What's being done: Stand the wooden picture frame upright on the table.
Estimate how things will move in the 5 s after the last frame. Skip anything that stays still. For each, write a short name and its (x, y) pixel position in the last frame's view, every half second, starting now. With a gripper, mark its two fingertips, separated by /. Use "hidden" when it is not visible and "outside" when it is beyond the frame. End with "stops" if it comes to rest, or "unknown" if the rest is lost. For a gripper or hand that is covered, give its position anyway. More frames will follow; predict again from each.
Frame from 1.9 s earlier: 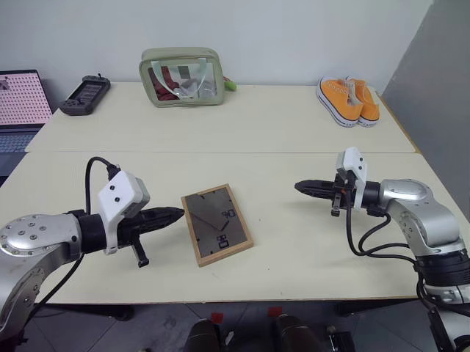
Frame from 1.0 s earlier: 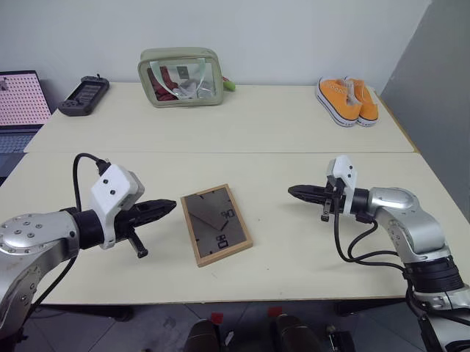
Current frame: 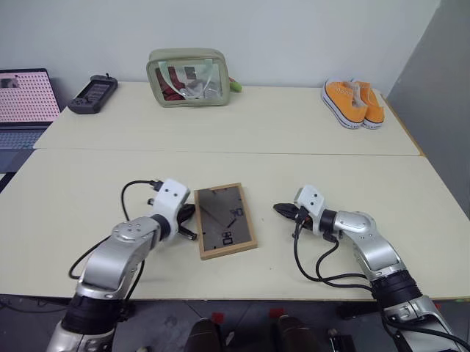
wooden picture frame: (224, 220) (240, 217) (240, 217) (240, 217) (249, 215) (251, 215) (251, 215) (251, 215) (254, 215) (252, 216) (245, 217)
left gripper: (197, 208)/(195, 206) (217, 206)/(216, 205) (209, 225)/(208, 224) (217, 221)/(216, 219) (224, 233)/(223, 231) (218, 225)/(216, 225) (214, 222)/(212, 223) (224, 225)/(221, 227) (237, 218)/(230, 223) (241, 218)/(230, 223) (248, 222)/(236, 230)
right gripper: (273, 207)/(275, 205) (275, 206)/(277, 205) (281, 200)/(281, 198) (281, 197)/(282, 195) (281, 194)/(281, 193) (292, 202)/(293, 201) (303, 210)/(303, 209) (303, 213)/(305, 212) (290, 214)/(292, 212) (278, 212)/(279, 210) (267, 208)/(267, 206)

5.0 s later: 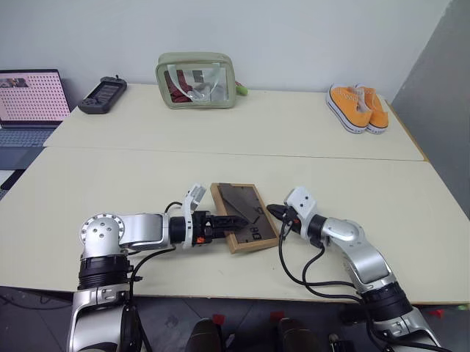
wooden picture frame: (245, 217) (243, 219) (246, 213) (225, 154) (254, 144) (256, 144) (251, 136) (253, 127) (242, 149) (247, 168) (249, 161)
left gripper: (248, 222)/(236, 230) (244, 222)/(235, 230) (239, 217)/(234, 223) (221, 166)/(218, 170) (243, 161)/(239, 164) (245, 161)/(240, 164) (242, 150)/(238, 153) (246, 142)/(241, 145) (231, 161)/(228, 164) (234, 178)/(230, 182) (237, 173)/(233, 176)
right gripper: (267, 208)/(267, 206) (269, 205)/(270, 203) (270, 203)/(271, 202) (299, 164)/(305, 158) (257, 117)/(270, 103) (246, 120)/(259, 109) (248, 119)/(259, 109) (258, 125)/(273, 117) (300, 154)/(313, 138) (298, 153)/(296, 163) (283, 139)/(283, 149)

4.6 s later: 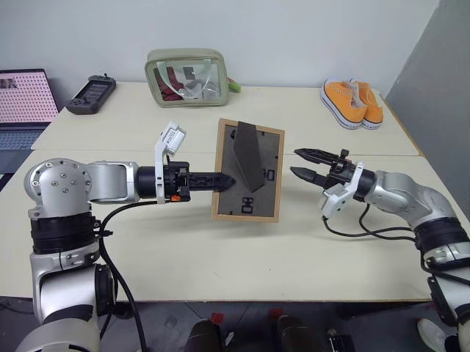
wooden picture frame: (249, 171) (249, 158) (249, 146) (250, 139) (249, 137) (249, 136) (245, 140) (244, 160) (246, 167) (250, 171) (254, 173)
left gripper: (236, 181)/(231, 185) (237, 170)/(233, 174) (239, 160)/(235, 163) (240, 153)/(236, 157) (240, 151)/(236, 155) (240, 149)/(236, 153) (236, 153)/(233, 156) (233, 171)/(229, 175) (234, 177)/(230, 181) (237, 181)/(233, 185) (241, 183)/(236, 188)
right gripper: (295, 151)/(290, 168) (281, 136)/(282, 144) (267, 121)/(273, 121) (256, 113)/(264, 107) (256, 118)/(265, 112) (257, 124)/(266, 116) (270, 136)/(281, 136) (311, 135)/(300, 164) (294, 141)/(289, 167) (280, 145)/(278, 164) (269, 150)/(269, 159)

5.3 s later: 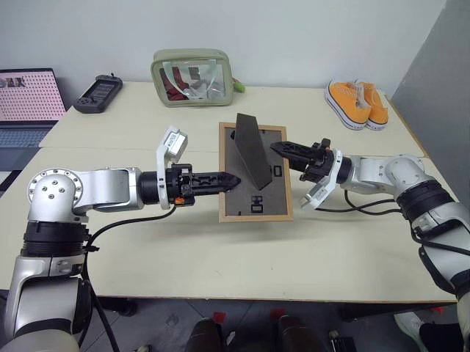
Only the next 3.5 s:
wooden picture frame: (255, 172) (253, 173) (253, 179) (239, 125) (246, 162) (249, 182) (247, 185) (245, 188)
left gripper: (242, 180)/(236, 186) (245, 179)/(232, 195) (194, 172)/(180, 158) (190, 225)/(174, 205) (186, 217)/(170, 196) (184, 213)/(167, 191) (186, 209)/(169, 187) (188, 205)/(172, 183)
right gripper: (269, 146)/(269, 156) (268, 148)/(268, 158) (269, 156)/(269, 166) (247, 154)/(256, 144) (248, 193)/(258, 184) (250, 213)/(259, 204) (250, 219)/(258, 206) (249, 224)/(256, 208)

